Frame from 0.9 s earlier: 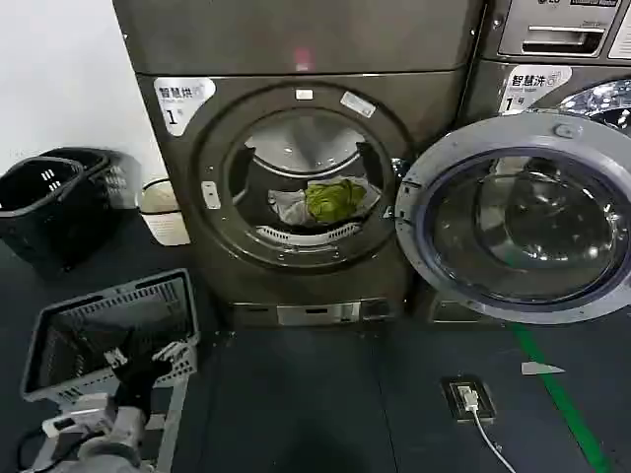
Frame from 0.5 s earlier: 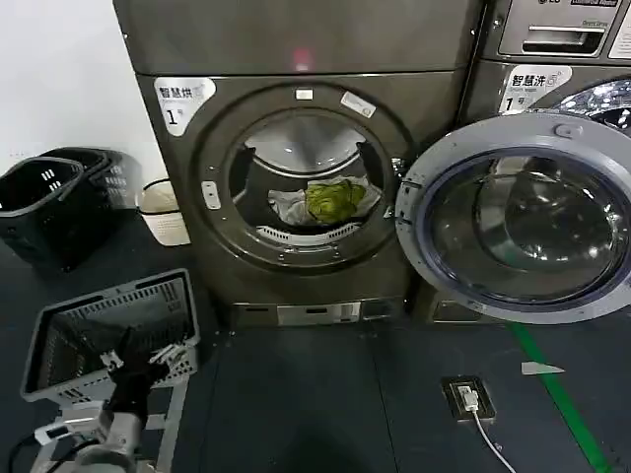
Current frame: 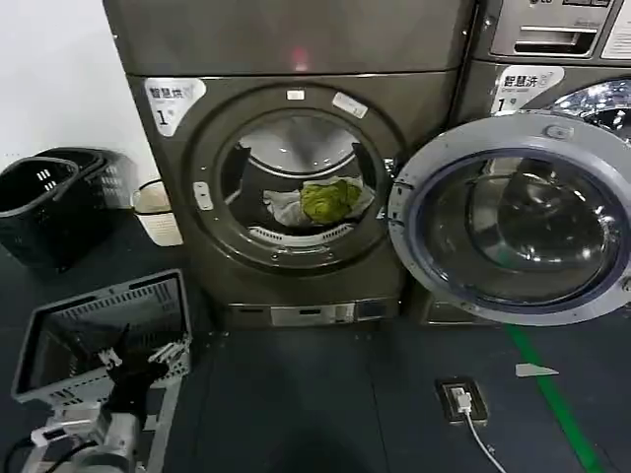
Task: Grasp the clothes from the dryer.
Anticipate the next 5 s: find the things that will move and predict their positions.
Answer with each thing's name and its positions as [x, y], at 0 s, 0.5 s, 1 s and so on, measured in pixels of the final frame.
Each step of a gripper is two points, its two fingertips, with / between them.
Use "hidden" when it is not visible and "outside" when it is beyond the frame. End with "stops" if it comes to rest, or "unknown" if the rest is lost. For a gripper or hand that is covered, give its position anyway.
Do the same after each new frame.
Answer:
yellow-green garment: [329, 201] [317, 202] [304, 202] [294, 204] [285, 206] [284, 217] [285, 230] [282, 238] stops
light grey garment: [313, 203] [300, 204] [285, 205] [273, 207] [261, 209] [259, 221] [259, 235] [257, 242] stops
black two-finger gripper: [127, 324]/[184, 318] [128, 324]/[185, 317] [127, 323]/[184, 316] [127, 322]/[184, 315] [127, 320]/[183, 313] [129, 318]/[184, 312] [129, 318]/[185, 312] [135, 308]/[189, 303] [153, 275]/[202, 270] [184, 232]/[228, 228] [214, 222]/[250, 225]

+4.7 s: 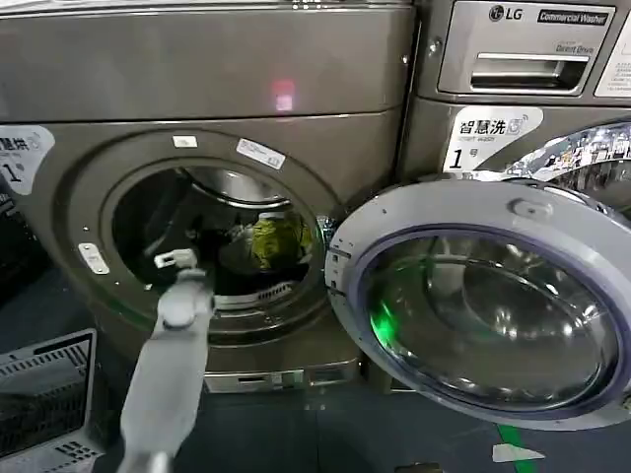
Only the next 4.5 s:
blue garment: hidden hidden hidden hidden hidden hidden hidden [281, 242] [266, 212] [256, 207]
yellow-green garment: [281, 241] [281, 240] [281, 239] [279, 238] [277, 238] [276, 238] [275, 238] [272, 238] [267, 243] [268, 244]
light grey garment: [256, 245] [256, 245] [256, 245] [256, 245] [256, 245] [256, 245] [257, 245] [262, 247] [272, 251] [275, 251]
black two-finger gripper: [198, 217]/[240, 213] [225, 225]/[258, 234] [252, 234]/[276, 255] [264, 244]/[282, 266] [267, 256]/[281, 272] [271, 263]/[279, 271] [274, 259]/[279, 264] [267, 236]/[272, 239] [245, 199]/[251, 200] [230, 191]/[236, 191]

